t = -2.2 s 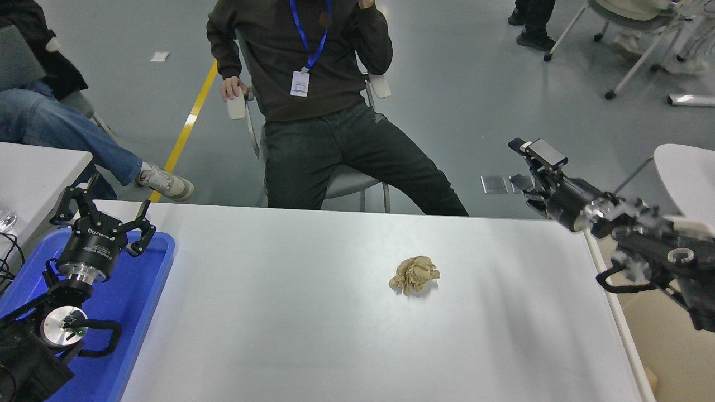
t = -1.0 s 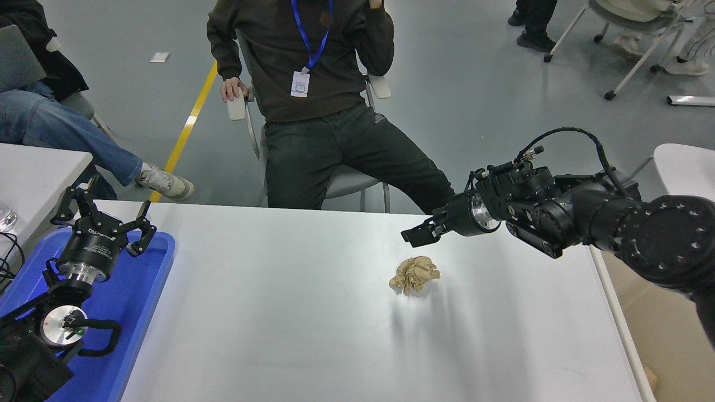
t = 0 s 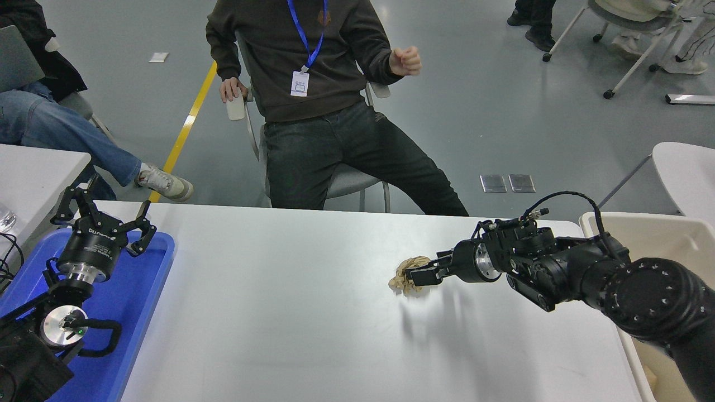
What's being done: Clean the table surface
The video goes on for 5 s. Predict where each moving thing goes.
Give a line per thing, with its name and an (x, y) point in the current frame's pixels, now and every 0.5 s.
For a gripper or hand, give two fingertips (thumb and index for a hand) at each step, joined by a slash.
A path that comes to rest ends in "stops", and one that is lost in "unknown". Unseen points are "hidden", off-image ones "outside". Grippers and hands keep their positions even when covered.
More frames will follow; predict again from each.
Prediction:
crumpled brown paper ball: (414, 275) (414, 275) (414, 275) (414, 275) (414, 274) (413, 273) (411, 271) (379, 206) (386, 89) (477, 16) hidden
right hand: (411, 49)/(408, 54) (410, 132)/(418, 136) (406, 153)/(420, 162) stops
robot's right gripper: (405, 278)/(434, 261) (406, 285)/(434, 268) (412, 280)/(440, 263) (403, 286)/(429, 269) (404, 285)/(425, 271) (420, 276)/(420, 276) (422, 279)/(422, 279) (396, 234)/(396, 234) (362, 114)/(362, 114) (495, 22)/(495, 22) (686, 98)/(686, 98)

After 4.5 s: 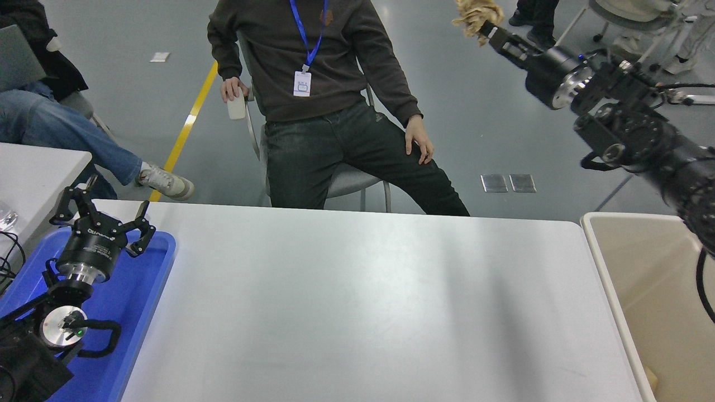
crumpled brown paper ball: (477, 16) hidden hidden hidden (706, 306) (695, 313) (667, 332) (638, 354) hidden hidden hidden
left hand: (246, 94)/(236, 98) (246, 94)/(236, 98) (246, 94)/(236, 98) (246, 94)/(236, 98) (245, 94)/(235, 98) (245, 94)/(235, 98) (246, 94)/(236, 98) (246, 94)/(236, 98) (246, 94)/(236, 98) (247, 94)/(237, 99) (254, 111)/(246, 121)
right hand: (408, 154)/(421, 164) (408, 154)/(421, 164) (408, 154)/(421, 164) (408, 154)/(420, 164) (407, 155)/(420, 165) (407, 155)/(420, 165) (408, 155)/(420, 164) (403, 152)/(416, 161) (380, 150)/(397, 163) (365, 154)/(380, 167) (365, 153)/(376, 166)
robot's right gripper: (487, 23)/(487, 23) (680, 94)/(680, 94) outside outside (710, 313)/(710, 313) (692, 321)/(692, 321) (685, 311)/(703, 327) (682, 290)/outside (697, 215)/outside (690, 115)/(695, 160) (654, 12)/(630, 64)

